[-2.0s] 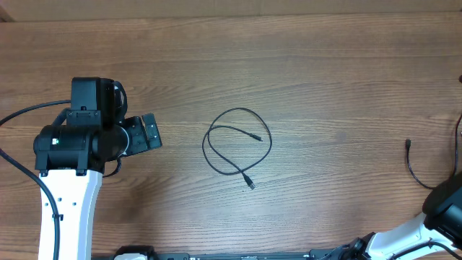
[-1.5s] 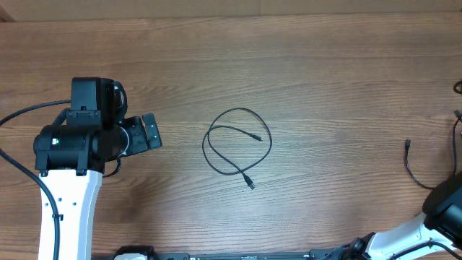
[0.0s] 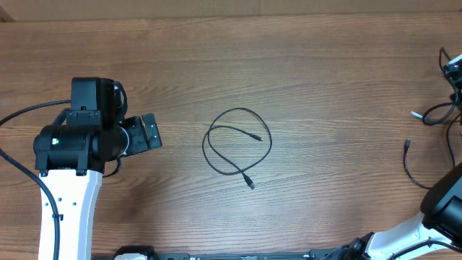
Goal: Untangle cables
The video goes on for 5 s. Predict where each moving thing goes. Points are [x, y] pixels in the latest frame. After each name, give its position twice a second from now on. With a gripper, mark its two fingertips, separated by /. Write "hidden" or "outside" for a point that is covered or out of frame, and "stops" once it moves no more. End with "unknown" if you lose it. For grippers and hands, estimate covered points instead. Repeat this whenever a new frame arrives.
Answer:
robot's right gripper: outside outside [440, 110]/outside [371, 124]/[387, 96] [343, 110]/[364, 91] [338, 94]/[361, 101] [336, 84]/[360, 98] [368, 52]/[397, 70] [367, 75]/[396, 91] [373, 74]/[403, 89] [380, 83]/[403, 93]

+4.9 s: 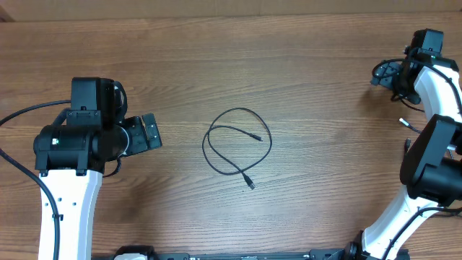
black cable with silver plug: [434, 147] [434, 147] [434, 149] [440, 164] [446, 179] [448, 185] stops
robot's right gripper: [378, 80]/[405, 93] [385, 100]/[404, 109] [390, 119]/[396, 122] [410, 138]/[412, 139] [445, 161]/[445, 162] [438, 144]/[445, 160] outside [352, 73]/[385, 78] [280, 110]/[305, 97] [256, 133]/[275, 116] [237, 143]/[253, 122]

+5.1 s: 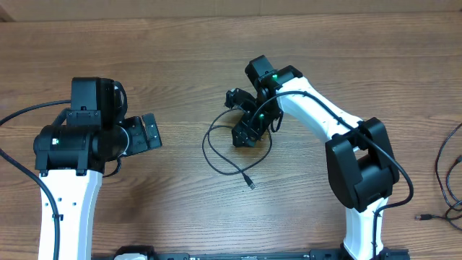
short black USB cable: [238, 143] [238, 143] [238, 143] [237, 144] [236, 146] [264, 133] [338, 106] [390, 114] [387, 110] [372, 104] [366, 103]
robot's right gripper: [236, 144]/[252, 122] [247, 145]/[261, 119] [248, 139]/[262, 112] [246, 138]/[255, 119] [248, 130]/[250, 126] [281, 109]/[281, 109] [376, 96]/[380, 96] [450, 129]/[452, 131] [419, 98]/[437, 118] [358, 94]/[385, 106] [372, 112]/[407, 120]

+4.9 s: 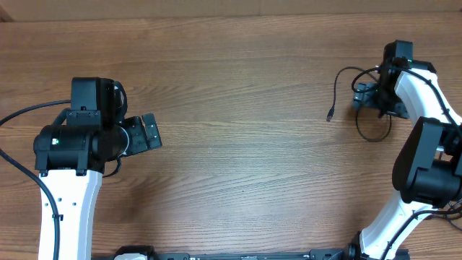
short black USB cable: [366, 103] [366, 103] [366, 103] [366, 103] [366, 103] [366, 103] [368, 104] [387, 106] [411, 105] [419, 110] [421, 110]
robot's right gripper: [363, 108]/[398, 116] [383, 98]/[419, 110] [342, 81]/[373, 92] [316, 88]/[346, 96] [321, 104]/[343, 110] [334, 110]/[351, 113] [338, 110]/[359, 114] [368, 114]/[389, 121] [422, 133]/[436, 145] [418, 127]/[443, 153] [442, 78]/outside

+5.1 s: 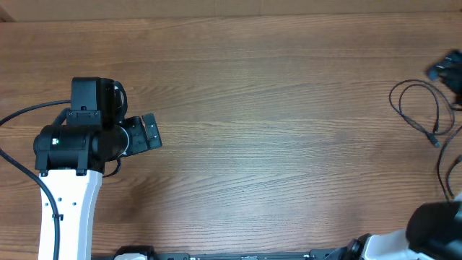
robot's left gripper: [115, 144]/[156, 131] [115, 144]/[156, 131] [115, 144]/[156, 131] [115, 144]/[156, 131] [116, 144]/[156, 131] [115, 144]/[156, 131] [104, 150]/[147, 138] [95, 161]/[142, 149] [106, 155]/[149, 146] [113, 143]/[155, 143] [107, 139]/[151, 144]
robot's right gripper: [424, 70]/[456, 97] [327, 67]/[362, 79] [319, 69]/[354, 79] stops

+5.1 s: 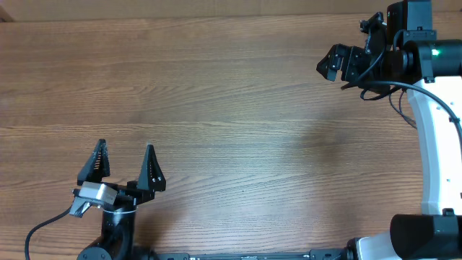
robot's left gripper: [104, 139]/[149, 145] [98, 143]/[144, 147] [125, 152]/[162, 150] stops
robot's right gripper: [319, 69]/[354, 79] [319, 69]/[354, 79] [319, 69]/[354, 79] [319, 69]/[354, 79] [319, 69]/[354, 79] [319, 69]/[354, 79] [321, 69]/[356, 79] [323, 65]/[359, 74] [325, 45]/[363, 48] [328, 87]/[366, 80] [323, 128]/[360, 118]

